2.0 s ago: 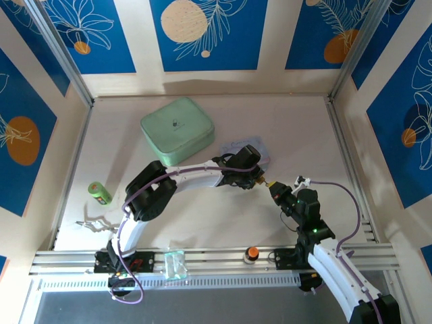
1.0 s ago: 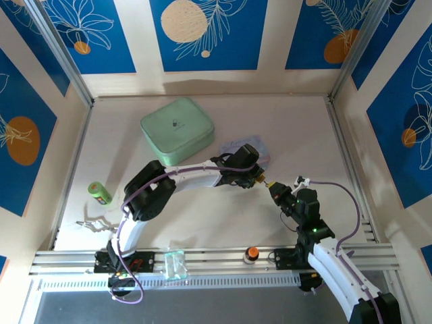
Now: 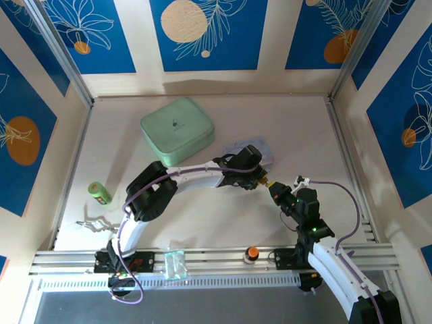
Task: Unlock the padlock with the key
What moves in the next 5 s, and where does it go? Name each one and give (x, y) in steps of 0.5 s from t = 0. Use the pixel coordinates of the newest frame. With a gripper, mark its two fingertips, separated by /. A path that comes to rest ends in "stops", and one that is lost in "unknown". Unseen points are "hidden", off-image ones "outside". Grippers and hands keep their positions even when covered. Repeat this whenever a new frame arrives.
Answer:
lavender tin box: (248, 156) (251, 156) (251, 158) (249, 159) (245, 159) (243, 159) (240, 157) (238, 155) stops
brass padlock: (262, 178) (264, 179) (262, 180) (255, 183) (248, 185) (246, 184) (244, 182) stops
small silver key: (267, 184) (269, 185) (266, 187) (258, 191) (250, 193) (248, 192) (247, 188) stops
robot's left gripper: (261, 182)/(265, 178) (264, 183)/(267, 179) (262, 184)/(265, 180) (251, 187)/(255, 184) (245, 187)/(249, 184) (243, 186)/(247, 183) (241, 184)/(245, 180) (242, 180)/(243, 179) (241, 183)/(246, 178) (243, 181)/(245, 180) (242, 182)/(244, 181)
robot's right gripper: (271, 184)/(271, 184) (271, 184)/(271, 184) (268, 184)/(271, 188) (258, 190)/(270, 195) (253, 190)/(259, 191) (250, 189)/(253, 189) (249, 185)/(249, 185) stops

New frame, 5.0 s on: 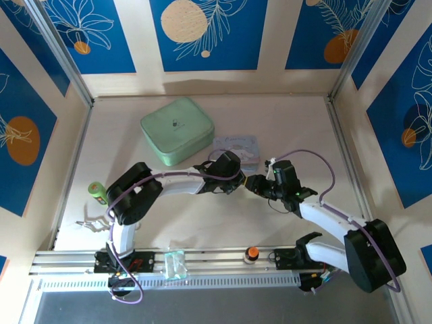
lavender tin box: (236, 155) (235, 155) (234, 155) (233, 155) (233, 156) (233, 159) (232, 160) stops
brass padlock: (241, 180) (239, 180) (237, 181) (237, 181) (235, 183) (234, 185) (229, 188) (224, 189) stops
small silver key: (246, 186) (244, 187) (241, 189) (241, 188) (240, 189) (239, 192) (232, 197) (224, 198) hidden hidden (217, 199)
robot's left gripper: (242, 182)/(244, 181) (240, 182)/(241, 181) (240, 183)/(241, 182) (240, 184)/(241, 183) (237, 186)/(238, 185) (235, 188)/(236, 187) (229, 191)/(230, 190) (218, 191)/(223, 191) (210, 193)/(217, 195) (218, 194)/(226, 196) (199, 182)/(225, 185)
robot's right gripper: (246, 182)/(251, 185) (244, 185)/(249, 185) (241, 187)/(245, 187) (243, 187)/(243, 187) (240, 189)/(241, 190) (244, 188)/(246, 191) (246, 186)/(249, 188) (248, 187)/(251, 190) (248, 188)/(252, 191) (248, 188)/(252, 190) (234, 188)/(244, 191)

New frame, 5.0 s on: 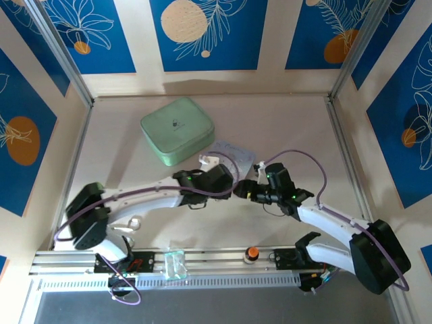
lavender tin box: (229, 161) (229, 160) (228, 159) (229, 158) (230, 158) (231, 158) (233, 157) (234, 157) (236, 156) (239, 156) (240, 155)
brass padlock: (222, 190) (220, 190) (220, 188) (219, 185) (219, 184) (220, 184) (222, 183) (224, 182) (228, 182) (237, 183) (240, 181)
small silver key: (217, 199) (217, 198) (218, 196) (217, 195) (217, 195) (218, 194) (219, 193) (221, 192) (225, 192) (232, 194) (236, 191)
robot's left gripper: (199, 182)/(225, 185) (196, 183)/(218, 182) (198, 186)/(219, 184) (189, 186)/(210, 184) (189, 188)/(210, 185) (190, 183)/(212, 180) (195, 151)/(217, 148) (205, 149)/(219, 148) (209, 153)/(220, 151) (212, 159)/(222, 156) (214, 161)/(225, 158)
robot's right gripper: (234, 188)/(244, 191) (224, 185)/(235, 187) (226, 180)/(236, 181) (218, 187)/(229, 186) (221, 188)/(227, 188) (224, 187)/(226, 187) (224, 183)/(225, 184) (226, 181)/(228, 182) (232, 181)/(232, 181) (240, 182)/(240, 183) (243, 180)/(243, 181)

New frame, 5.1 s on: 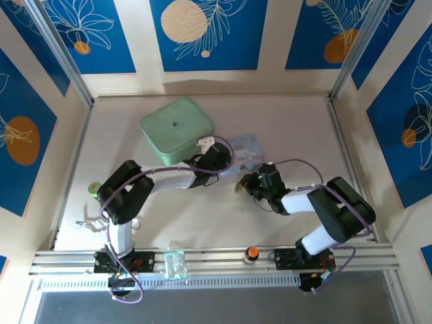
brass padlock: (240, 180) (242, 178) (244, 176) (241, 176) (237, 175) (234, 175) (234, 175) (234, 174) (234, 173) (240, 170) (250, 166)
small silver key: (236, 190) (238, 188) (240, 185) (237, 183) (233, 181) (230, 180) hidden hidden hidden hidden hidden
robot's right gripper: (243, 179)/(244, 180) (248, 177)/(248, 177) (248, 175)/(248, 175) (245, 173)/(245, 173) (249, 167)/(249, 167) (246, 163)/(250, 169) (233, 178)/(246, 179) (230, 179)/(241, 177) (234, 174)/(241, 174) (237, 171)/(243, 172) (251, 164)/(256, 166)

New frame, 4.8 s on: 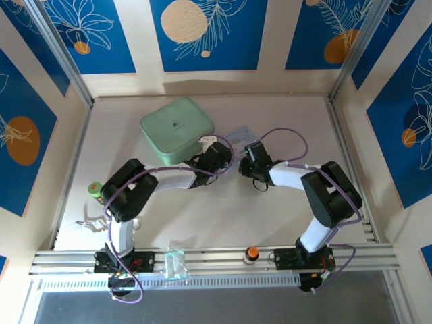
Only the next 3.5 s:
brass padlock: (246, 167) (257, 164) (261, 164) stops
small silver key: hidden (252, 167) (252, 167) (254, 168) (257, 171) (260, 174) stops
robot's left gripper: (214, 157)/(226, 155) (214, 156)/(226, 154) (207, 145)/(225, 143) (193, 152)/(214, 150) (181, 168)/(202, 165) (157, 156)/(182, 157) (116, 165)/(141, 164) (124, 155)/(147, 155)
robot's right gripper: (245, 166)/(251, 167) (258, 164)/(264, 167) (262, 165)/(271, 170) (256, 161)/(266, 164) (260, 174)/(267, 174) (259, 160)/(279, 161) (282, 146)/(306, 150) (275, 157)/(297, 157)

